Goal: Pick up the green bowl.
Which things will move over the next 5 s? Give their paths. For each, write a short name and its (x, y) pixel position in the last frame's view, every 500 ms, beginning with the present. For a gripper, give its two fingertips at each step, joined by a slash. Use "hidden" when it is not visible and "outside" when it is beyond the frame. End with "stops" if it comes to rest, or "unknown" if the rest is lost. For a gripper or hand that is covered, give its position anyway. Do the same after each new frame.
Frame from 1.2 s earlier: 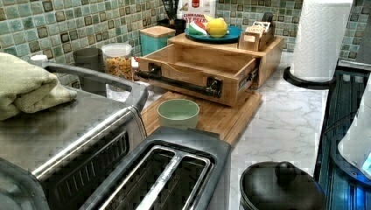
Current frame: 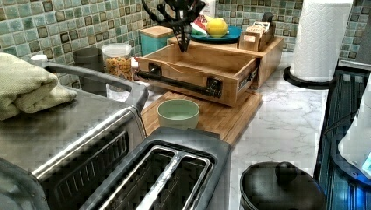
black robot gripper: (183, 52)/(185, 52) (179, 65)/(184, 65) (167, 70)/(185, 70) (167, 81)/(199, 79) (172, 97)/(208, 95) (174, 102)/(209, 99) (173, 106)/(208, 104) (178, 112)/(213, 111) (179, 115)/(211, 115) (177, 118)/(207, 119) (183, 120)/(194, 122)

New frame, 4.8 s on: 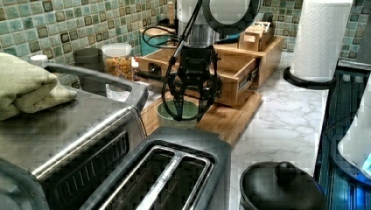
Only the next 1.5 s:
green bowl: (178, 115) (171, 114) (175, 111) (184, 104)
black robot gripper: (180, 120)/(198, 122) (187, 121)/(191, 122) (192, 116)/(196, 117) (202, 106)/(206, 107)

